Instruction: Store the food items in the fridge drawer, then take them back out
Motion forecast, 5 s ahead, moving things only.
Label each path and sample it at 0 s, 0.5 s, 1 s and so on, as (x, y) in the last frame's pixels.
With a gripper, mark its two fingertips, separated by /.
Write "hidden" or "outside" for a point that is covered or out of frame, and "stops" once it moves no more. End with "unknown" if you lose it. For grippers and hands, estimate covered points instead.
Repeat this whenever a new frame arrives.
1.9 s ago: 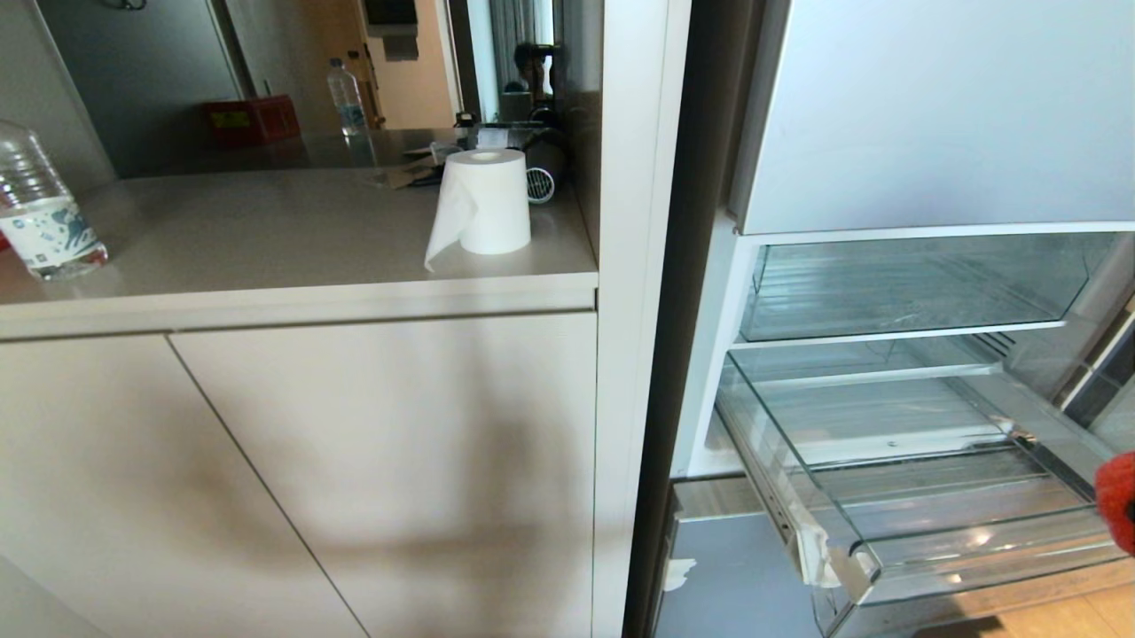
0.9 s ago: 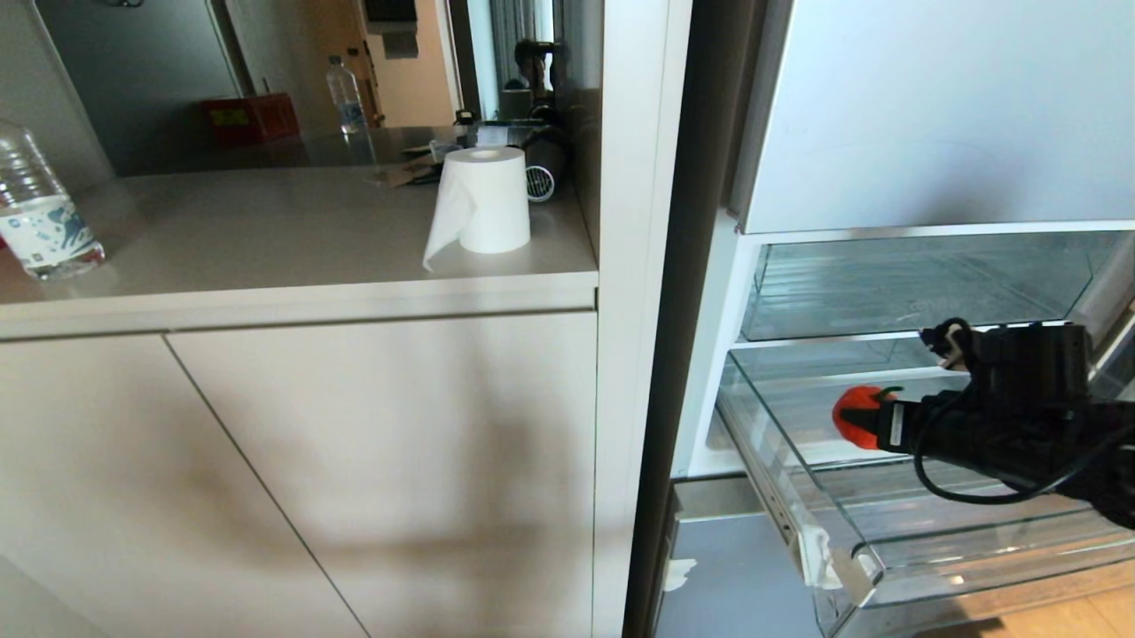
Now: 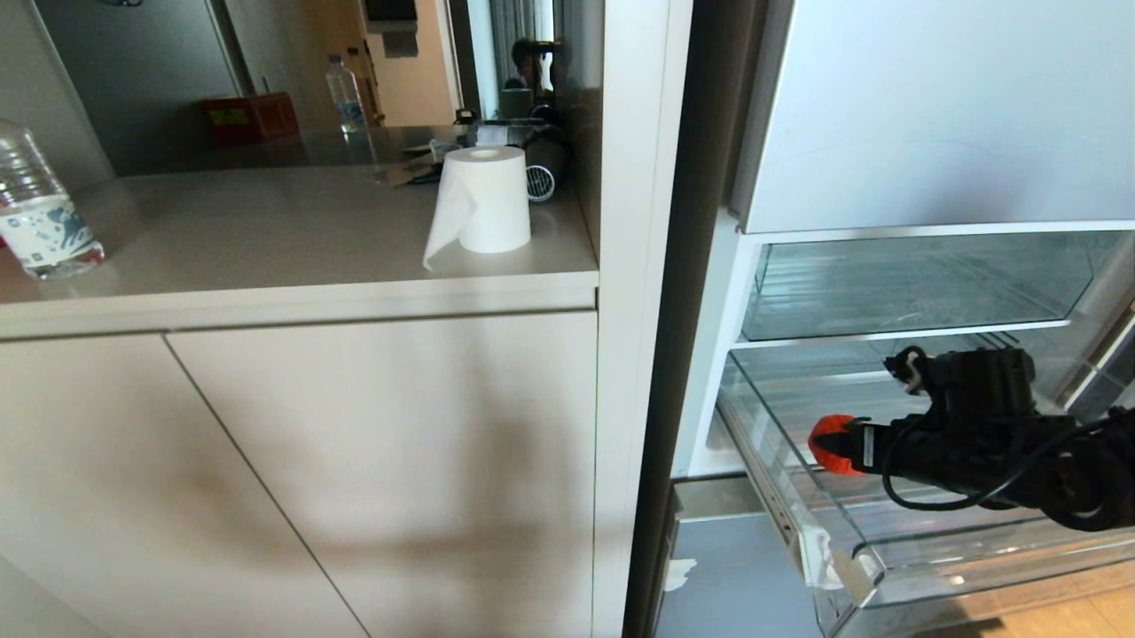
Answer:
small orange pumpkin: (842, 445) (842, 445) (842, 445) (842, 445) (840, 444) (838, 443) (800, 437) (659, 414) (573, 409) (514, 414) (502, 415)
clear plastic fridge drawer: (949, 464) (949, 464) (949, 464) (949, 464) (946, 464) (944, 463) (897, 455) (731, 426) (633, 417) (568, 418) (555, 418)
fridge door with gray seal: hidden hidden hidden hidden hidden hidden (1103, 398) (1010, 363) (945, 343) (895, 330) (885, 328)
right gripper: (814, 441)/(846, 422) (877, 397)/(917, 395) outside outside outside outside outside outside outside outside outside

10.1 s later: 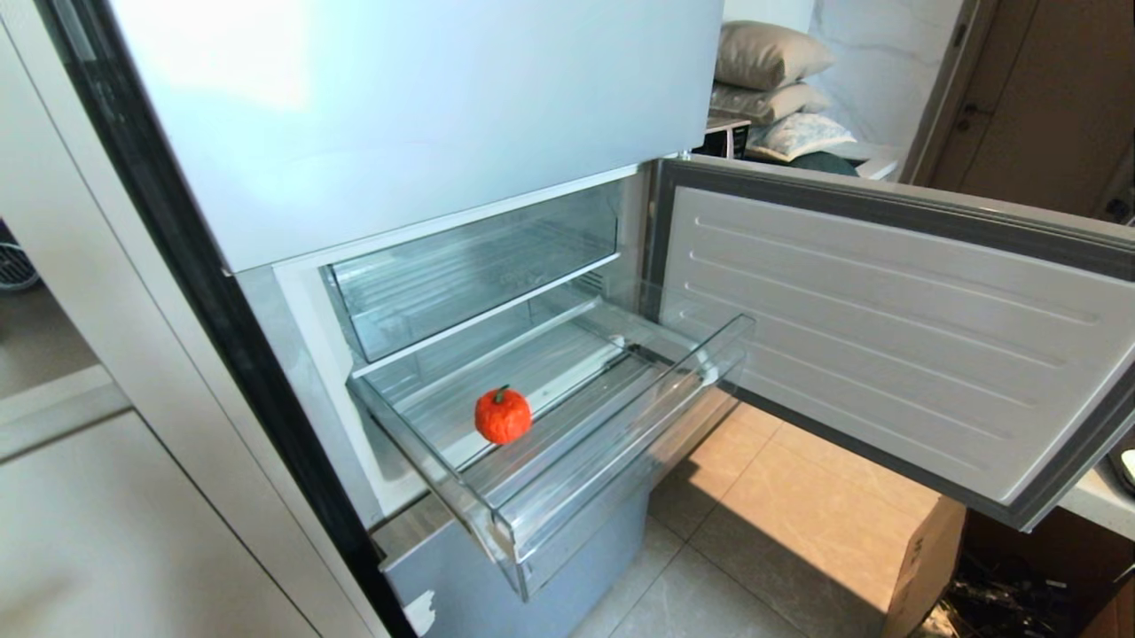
small orange pumpkin: (502, 415) (502, 415) (502, 415) (506, 414) (566, 408) (709, 429) (853, 450) (871, 455) stops
clear plastic fridge drawer: (555, 418) (555, 418) (555, 418) (560, 418) (628, 416) (795, 444) (963, 471) (985, 478) stops
fridge door with gray seal: (885, 328) (885, 328) (885, 328) (890, 329) (958, 346) hidden hidden hidden hidden hidden hidden

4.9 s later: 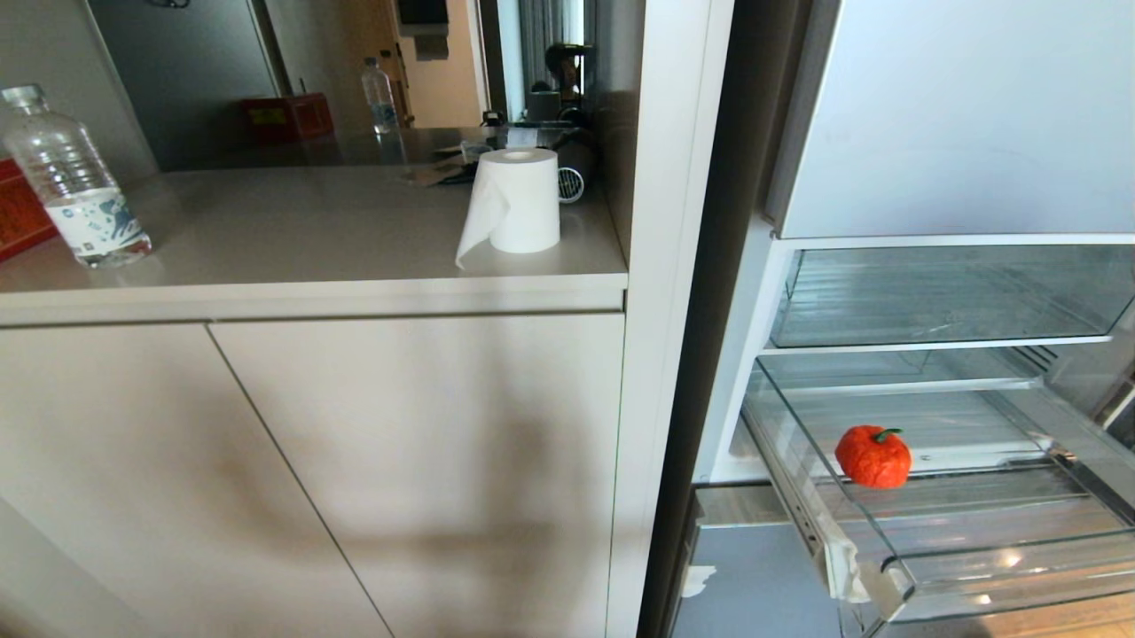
red apple: hidden (1061, 440) (994, 416) (965, 421) stops
right gripper: outside (1004, 411)/(1055, 409) (949, 394)/(999, 391) (923, 402)/(976, 397) (916, 408)/(980, 399) (932, 402)/(992, 396) (952, 388)/(1005, 385) outside outside outside outside

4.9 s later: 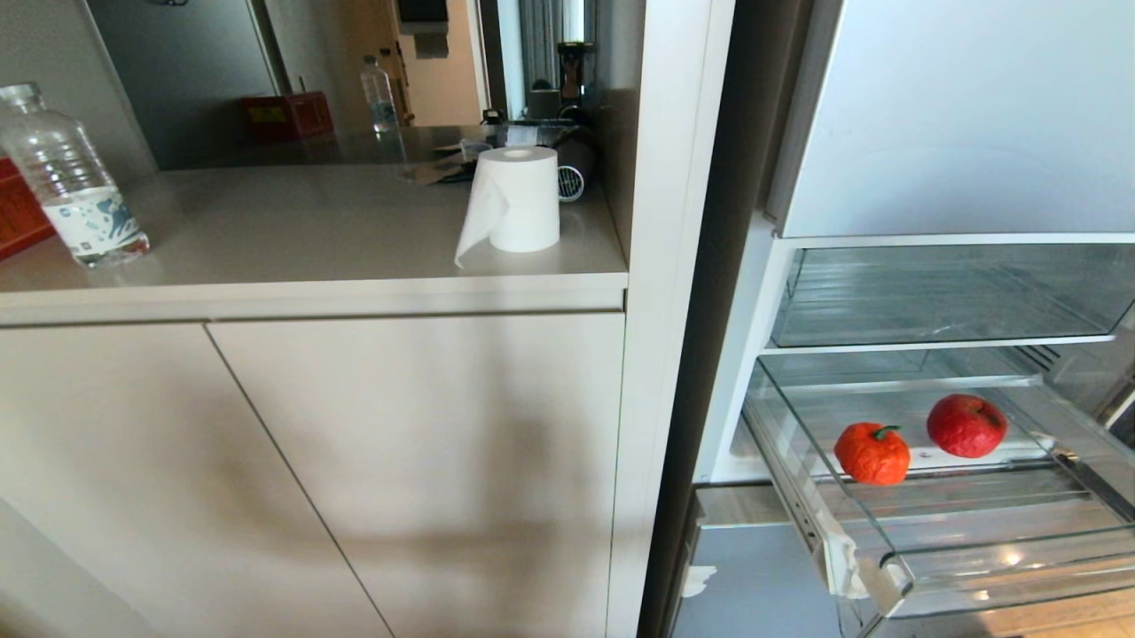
small orange pumpkin: (873, 455) (866, 445) (826, 394) (796, 357) (784, 344) (784, 344) (784, 344) (784, 344) (747, 338) (644, 329) (513, 331)
red apple: (967, 425) (957, 417) (906, 370) (868, 336) (854, 325) (857, 326) (857, 326) (857, 326) (816, 320) (705, 306) (570, 298)
clear plastic fridge drawer: (986, 478) (978, 469) (949, 420) (924, 385) (910, 372) (910, 372) (910, 372) (910, 372) (862, 363) (738, 347) (592, 339)
fridge door with gray seal: hidden hidden hidden hidden hidden (1121, 464) (1119, 463) (1118, 461) (1107, 421) (1051, 367) (961, 343)
right gripper: outside outside outside (988, 434)/(1002, 432) (993, 414)/(1007, 412) (1084, 422)/(1098, 420) outside outside outside outside outside

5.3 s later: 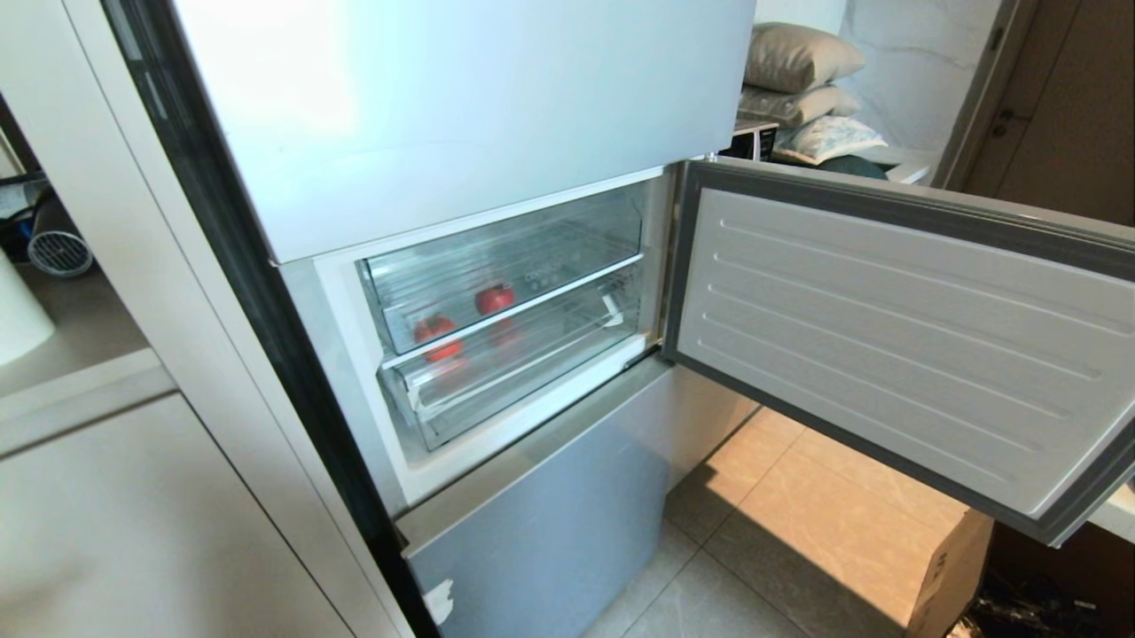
fridge door with gray seal: (906, 333) (905, 333) (904, 333) (904, 333) (905, 338) (906, 345) (906, 352) (905, 370) (902, 387) (893, 407) (883, 422)

